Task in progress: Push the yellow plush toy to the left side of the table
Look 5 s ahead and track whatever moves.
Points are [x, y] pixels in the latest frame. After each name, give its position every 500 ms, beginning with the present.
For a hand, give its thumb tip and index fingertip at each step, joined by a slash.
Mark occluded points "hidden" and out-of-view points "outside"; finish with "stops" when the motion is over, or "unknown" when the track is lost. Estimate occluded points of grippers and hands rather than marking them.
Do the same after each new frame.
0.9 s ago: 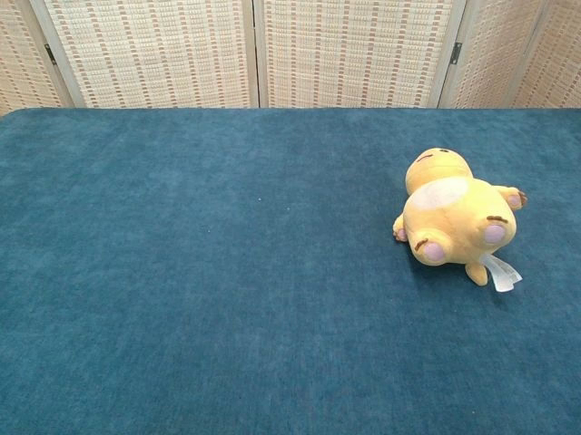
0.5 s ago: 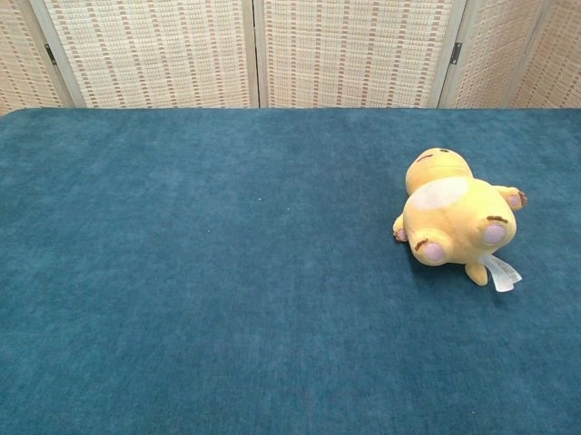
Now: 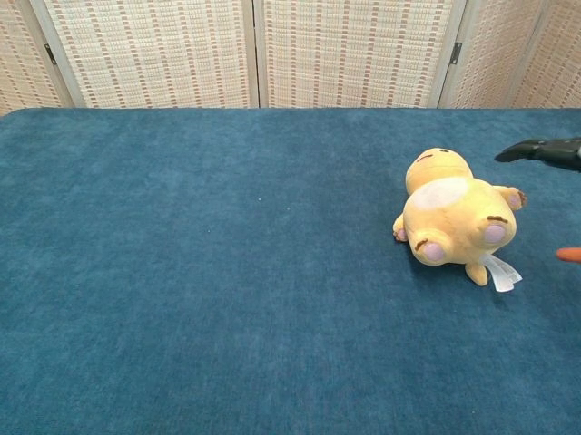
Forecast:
yellow plush toy: [457, 214] [453, 213] [316, 251] [231, 280] [229, 286] [229, 286] [229, 286] [229, 286] [232, 288] [200, 273] [75, 242]
left robot hand: outside outside outside outside outside outside [45, 335]/[131, 208] [153, 350]/[245, 239] [211, 353]/[293, 265] [204, 323]/[259, 257] [82, 277]/[124, 217]
right robot hand: [557, 254]/[497, 159] [475, 240]/[432, 180] [349, 275]/[292, 216] [275, 306]/[200, 232] [314, 316]/[219, 209] outside outside outside outside outside outside

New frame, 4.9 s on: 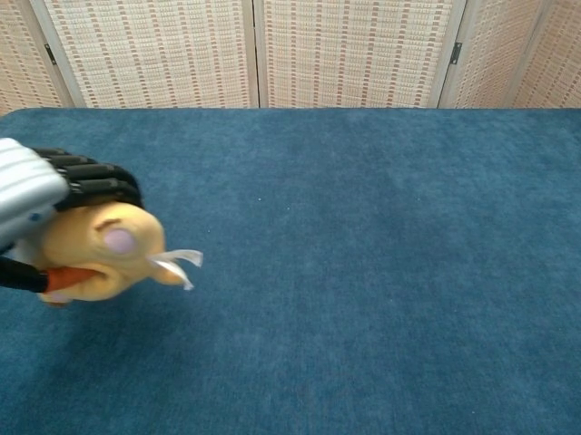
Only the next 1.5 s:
yellow plush toy: [89, 236] [17, 268] [9, 281] [28, 278]
left robot hand: [98, 273]/[142, 210] [16, 294]/[55, 243] [0, 310]/[45, 218] outside

